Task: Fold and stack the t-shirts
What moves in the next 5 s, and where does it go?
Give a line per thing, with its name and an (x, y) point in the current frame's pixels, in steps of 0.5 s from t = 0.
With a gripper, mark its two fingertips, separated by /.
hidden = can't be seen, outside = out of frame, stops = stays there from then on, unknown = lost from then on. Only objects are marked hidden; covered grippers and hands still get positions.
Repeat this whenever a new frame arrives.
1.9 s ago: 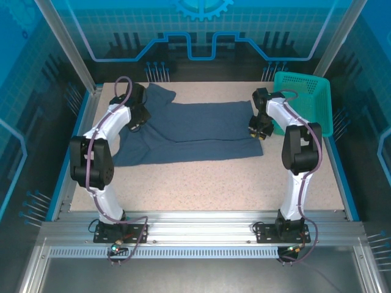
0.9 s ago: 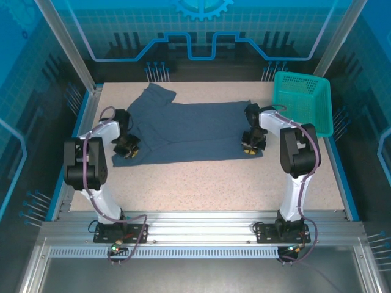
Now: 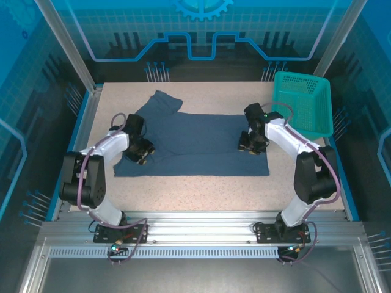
robot's left gripper: (145, 161)/(151, 154) (155, 160)/(157, 158) (161, 146)/(161, 146) (154, 166)/(158, 161) (156, 161)/(157, 159) (158, 150)/(158, 150) (167, 141)/(168, 141) (174, 139)/(174, 139) (176, 139)/(176, 139) (179, 137)/(180, 137) (159, 132)/(170, 129)
robot's right gripper: (242, 150)/(250, 152) (235, 148)/(243, 151) (235, 147)/(242, 149) (224, 142)/(232, 145) (216, 141)/(223, 143) (216, 141)/(223, 143) (217, 141)/(224, 143) (217, 141)/(224, 144) (217, 143)/(224, 145) (216, 143)/(223, 146) (225, 134)/(231, 137)

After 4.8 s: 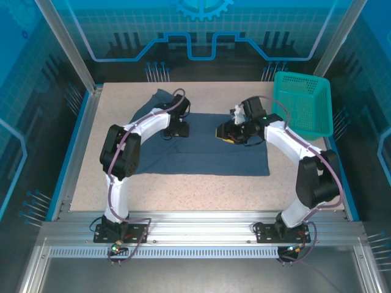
dark blue t-shirt: (186, 140) (181, 145) (177, 149) (174, 152) stops
robot's left gripper: (171, 134)/(183, 135) (146, 147)/(151, 143) (137, 162)/(141, 157) (133, 142)/(140, 134) (148, 100)/(155, 94) (142, 97)/(146, 90) (145, 103)/(148, 96) (143, 114)/(148, 107) (144, 113)/(145, 113) (147, 102)/(147, 101) (147, 100)/(147, 100)
robot's right gripper: (217, 136)/(223, 139) (236, 147)/(242, 150) (228, 168)/(234, 170) (223, 153)/(232, 155) (239, 121)/(247, 123) (240, 121)/(249, 123) (241, 124)/(249, 126) (240, 123)/(248, 125) (244, 122)/(252, 125) (244, 122)/(251, 125) (247, 124)/(247, 124)

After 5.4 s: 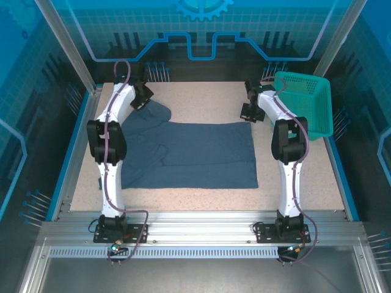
dark blue t-shirt: (174, 152) (176, 155) (178, 160) (180, 163) (180, 165) stops
robot's left gripper: (144, 104)/(145, 104) (136, 120)/(137, 120) (126, 141)/(126, 141) (122, 149)/(122, 149) (118, 156)/(119, 155) (117, 167)/(117, 166) (116, 173)/(117, 173) (117, 176)/(117, 175) (117, 180)/(118, 180) (118, 182)/(118, 181) (118, 188)/(122, 184)
robot's right gripper: (249, 121)/(249, 121) (251, 126)/(251, 126) (255, 134)/(255, 134) (257, 141)/(257, 141) (257, 148)/(257, 148) (258, 154)/(258, 154) (258, 158)/(258, 158) (256, 156)/(262, 156) (254, 156)/(257, 157) (254, 166)/(255, 166) (255, 167)/(256, 167)

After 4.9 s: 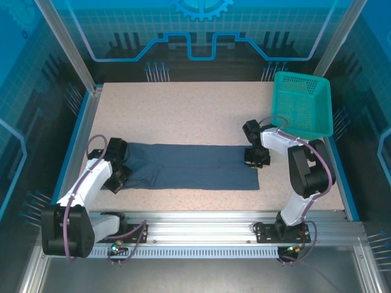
dark blue t-shirt: (180, 167) (180, 167) (180, 166) (180, 166) (180, 166) (181, 166) (185, 164) (193, 160) (204, 156) stops
robot's left gripper: (120, 186)/(121, 185) (110, 159)/(116, 151) (111, 148)/(114, 143) (111, 149)/(113, 147) (107, 146)/(107, 145) (105, 153)/(111, 146) (135, 158)/(140, 152) (151, 154)/(156, 148) (142, 152)/(150, 146) (144, 166)/(152, 160) (146, 164)/(149, 162)
robot's right gripper: (254, 167)/(255, 167) (245, 154)/(247, 154) (230, 153)/(232, 154) (230, 152)/(233, 153) (230, 152)/(233, 153) (231, 151)/(235, 152) (217, 159)/(221, 159) (236, 144)/(240, 145) (228, 139)/(234, 140) (221, 141)/(227, 142) (220, 141)/(226, 142)

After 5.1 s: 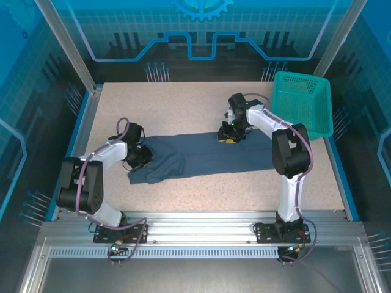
dark blue t-shirt: (206, 155) (206, 155) (206, 155) (206, 155) (206, 155) (205, 155) (205, 155) (204, 155) (200, 161) (200, 160) (204, 156)
robot's left gripper: (147, 163)/(148, 162) (145, 159)/(145, 159) (144, 154)/(144, 153) (143, 148)/(143, 148) (142, 149)/(142, 149) (133, 144)/(139, 141) (149, 149)/(152, 147) (155, 131)/(157, 129) (159, 107)/(162, 104) (149, 156)/(152, 152) (160, 138)/(162, 135)
robot's right gripper: (220, 141)/(226, 142) (221, 145)/(227, 146) (224, 148)/(229, 149) (224, 148)/(230, 149) (224, 148)/(230, 149) (223, 148)/(229, 149) (232, 140)/(237, 141) (241, 152)/(247, 153) (235, 154)/(241, 156) (215, 133)/(220, 134) (216, 137)/(221, 138)

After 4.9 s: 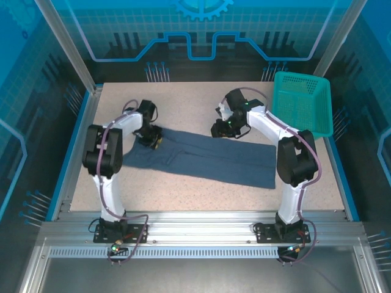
dark blue t-shirt: (202, 157) (211, 148) (221, 139) (216, 137) (206, 138) (200, 141) (194, 143) (188, 145) (197, 143) (202, 142) (202, 142)
robot's left gripper: (156, 147)/(159, 143) (190, 104)/(194, 99) (201, 111)/(204, 106) (229, 155)/(231, 152) (205, 157)/(207, 155) (174, 163)/(177, 161) (164, 138)/(168, 133) (169, 129)/(171, 126) (184, 127)/(187, 124) (172, 132)/(178, 126) (170, 202)/(179, 198)
robot's right gripper: (213, 137)/(219, 137) (227, 133)/(233, 134) (244, 131)/(249, 132) (254, 139)/(260, 141) (245, 148)/(251, 149) (210, 149)/(215, 149) (189, 123)/(194, 124) (192, 123)/(196, 125) (208, 120)/(212, 123) (210, 116)/(217, 119) (228, 174)/(237, 175)

